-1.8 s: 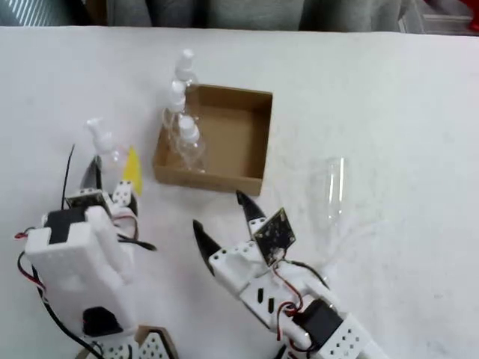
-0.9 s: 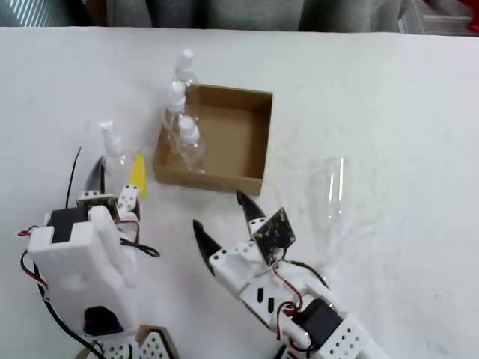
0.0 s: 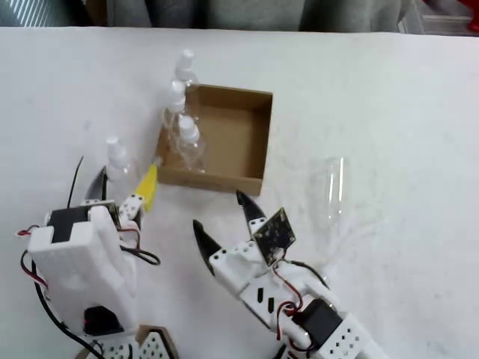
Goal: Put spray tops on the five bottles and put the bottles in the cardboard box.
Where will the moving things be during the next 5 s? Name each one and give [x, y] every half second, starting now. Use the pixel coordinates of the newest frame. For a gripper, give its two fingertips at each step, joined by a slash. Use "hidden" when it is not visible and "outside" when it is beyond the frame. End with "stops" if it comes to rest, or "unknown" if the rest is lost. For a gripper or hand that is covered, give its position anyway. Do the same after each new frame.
left gripper: [105, 165]/[155, 163] [103, 166]/[155, 164] [94, 169]/[152, 166] [91, 163]/[149, 160] [87, 157]/[147, 154] [82, 148]/[144, 145] [67, 146]/[135, 139] [25, 147]/[105, 129] outside outside outside
right gripper: [194, 219]/[237, 190] [194, 219]/[237, 190] [194, 219]/[237, 190] [194, 219]/[237, 190] [194, 219]/[237, 190] [194, 219]/[237, 190] [194, 220]/[238, 191] [189, 228]/[231, 196] [165, 229]/[206, 190] [141, 226]/[182, 187] [111, 222]/[147, 186]

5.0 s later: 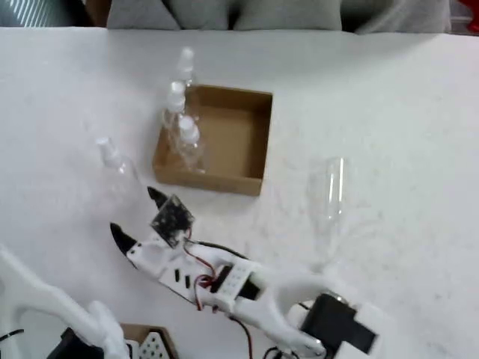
clear plastic bottle: [121, 177] [121, 177] [121, 177] [121, 177] [121, 177] [119, 175] [116, 178] [159, 147] [215, 106] [250, 96] [247, 99]
white spray top: [111, 156] [111, 156] [111, 156] [111, 156] [111, 156] [107, 154] [103, 158] [154, 125] [220, 83] [259, 73] [252, 74]
left gripper: outside outside outside outside outside outside outside outside [26, 135]/[36, 133] [64, 159]/[73, 157] [86, 186]/[94, 184]
right gripper: [111, 222]/[147, 186] [93, 213]/[135, 173] [94, 201]/[137, 163] [95, 188]/[138, 153] [94, 177]/[137, 144] [92, 170]/[123, 145] [90, 173]/[114, 154] [133, 135]/[165, 123] [187, 86]/[232, 81] [227, 75]/[271, 73] [227, 79]/[263, 77]

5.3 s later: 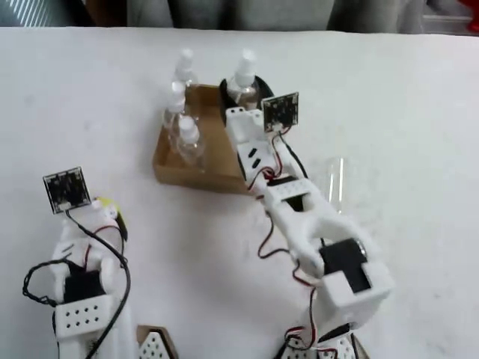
clear plastic bottle: [242, 99] [249, 96] [250, 100] [252, 99] [252, 100] [254, 103] [255, 107] [245, 114] [236, 121] [232, 124] [232, 124]
white spray top: [245, 73] [252, 70] [253, 74] [255, 73] [255, 74] [265, 78] [277, 83] [273, 90] [269, 97] stops
right gripper: [224, 79]/[254, 76] [233, 73]/[261, 71] [235, 80]/[263, 78] [239, 79]/[265, 77] [239, 81]/[265, 79] [242, 83]/[268, 84] [246, 84]/[273, 88] [246, 83]/[274, 89] [246, 82]/[275, 89] [253, 82]/[279, 97] [238, 109]/[264, 126]

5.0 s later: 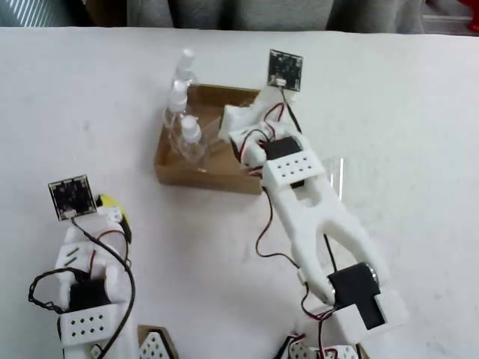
clear plastic bottle: [232, 124] [232, 124] [232, 124] [232, 124] [232, 123] [233, 120] [236, 116] [242, 111] [246, 105] [258, 92] [271, 86]
white spray top: [267, 100] [267, 100] [267, 100] [267, 100] [267, 99] [268, 93] [269, 86] [273, 78] [276, 74] [289, 65] [300, 61]
brown cardboard box: [216, 138] [216, 138] [216, 138] [216, 138] [216, 138] [218, 137] [220, 136] [224, 133] stops
clear bottle with spray top: [194, 144] [194, 144] [194, 144] [194, 144] [194, 144] [197, 143] [201, 142] [207, 140] stops
right gripper: [238, 109]/[264, 126] [231, 112]/[256, 132] [231, 110]/[253, 132] [228, 109]/[250, 132] [233, 106]/[253, 129] [233, 106]/[252, 126] [234, 104]/[252, 123] [239, 99]/[257, 117] [245, 92]/[262, 109] [257, 75]/[277, 94] [270, 70]/[291, 90]

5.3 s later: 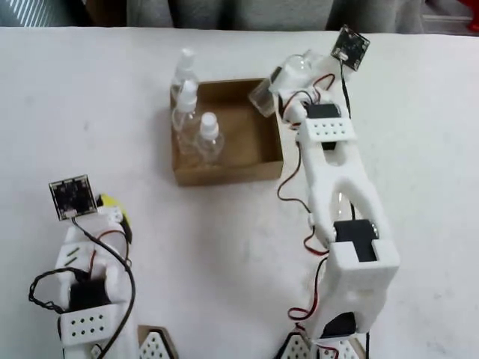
clear plastic bottle: [278, 82] [293, 97] [314, 134] [316, 191] [313, 236] [311, 230] stops
white spray top: [307, 59] [318, 71] [321, 94] [321, 99] [321, 99] [321, 99] [321, 99] [321, 99] hidden hidden [321, 99]
white spray top: hidden [330, 262] [330, 262] [330, 262] [331, 263] [335, 272] [338, 277] [338, 277] hidden [338, 277] [338, 277]
right gripper: [278, 67]/[299, 87] [290, 80]/[312, 101] [304, 122]/[332, 136] [303, 182]/[333, 185] [297, 227]/[330, 221] [298, 226]/[350, 211] [299, 207]/[364, 191] [298, 157]/[359, 149] [294, 119]/[343, 111] [295, 107]/[335, 105] [314, 100]/[345, 103]

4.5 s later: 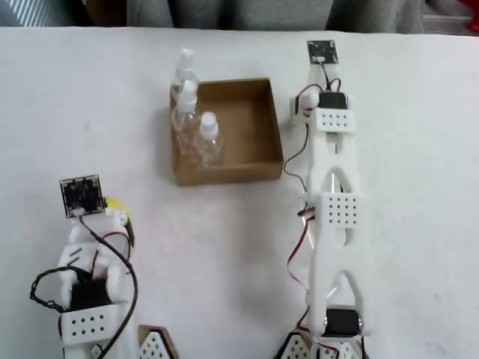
right gripper: [295, 107]/[335, 105] [314, 100]/[345, 103] [317, 115]/[350, 117] [323, 102]/[355, 106] [323, 85]/[351, 89] [311, 91]/[338, 93] [318, 99]/[331, 100] [327, 105]/[337, 106] [339, 120]/[350, 120] [281, 209]/[291, 205] [218, 277]/[225, 269]

